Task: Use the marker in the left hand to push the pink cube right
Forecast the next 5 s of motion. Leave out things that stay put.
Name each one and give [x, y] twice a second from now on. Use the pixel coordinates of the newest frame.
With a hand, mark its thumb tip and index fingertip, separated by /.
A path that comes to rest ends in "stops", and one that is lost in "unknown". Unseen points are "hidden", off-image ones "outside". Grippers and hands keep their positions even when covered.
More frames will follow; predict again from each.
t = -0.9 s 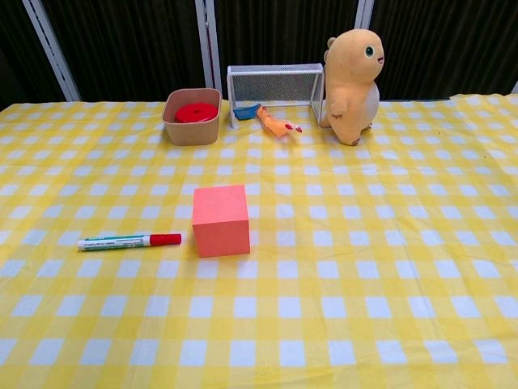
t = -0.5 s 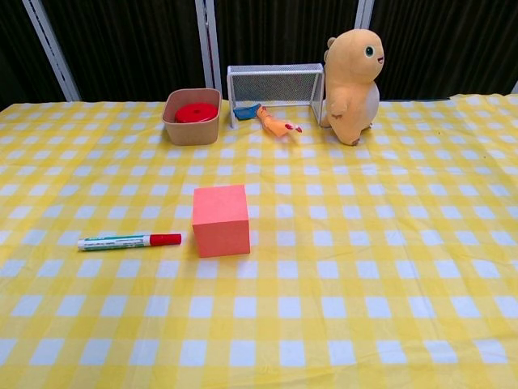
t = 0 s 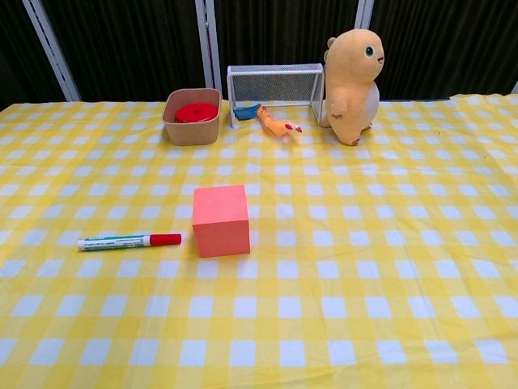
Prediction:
white marker with red cap: [129, 241] [129, 241] [129, 241] [129, 241] [128, 240] [119, 233] [127, 231] [162, 227] [198, 223] [216, 220] [250, 219]
pink cube: [221, 220] [221, 220] [221, 220] [221, 220] [221, 220] [221, 220] [221, 220] [243, 219] [275, 219] [292, 220] [325, 225]
left robot hand: outside [11, 229]/[33, 177] [82, 237]/[93, 205] [102, 246]/[109, 225] [106, 251]/[112, 234] [98, 242]/[103, 228] [106, 239]/[110, 226] [144, 235]/[147, 222] [182, 232]/[184, 219] [199, 229]/[200, 216] [229, 228]/[231, 214]

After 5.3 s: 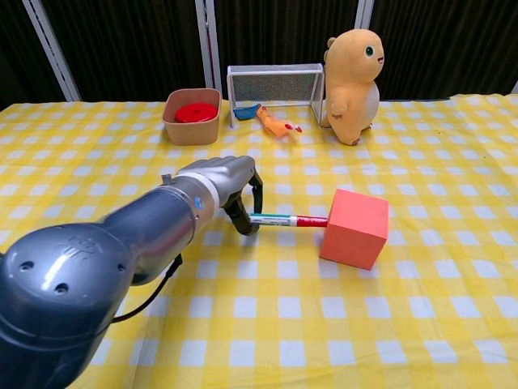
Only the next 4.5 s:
white marker with red cap: [279, 220] [289, 226] [291, 231] [316, 235] [342, 238] [323, 230] [241, 213] [152, 212] [115, 219] [113, 227]
pink cube: [355, 229] [372, 235] [375, 236] [396, 238] [427, 243] [441, 246] stops
left robot hand: [256, 229]/[257, 215] [265, 233]/[267, 219] [266, 237]/[269, 223] [289, 240]/[292, 227] [315, 244]/[318, 230] [298, 236]/[301, 222] [218, 218]/[222, 205] [131, 217]/[136, 205] [91, 221]/[99, 206] [83, 223]/[95, 203]

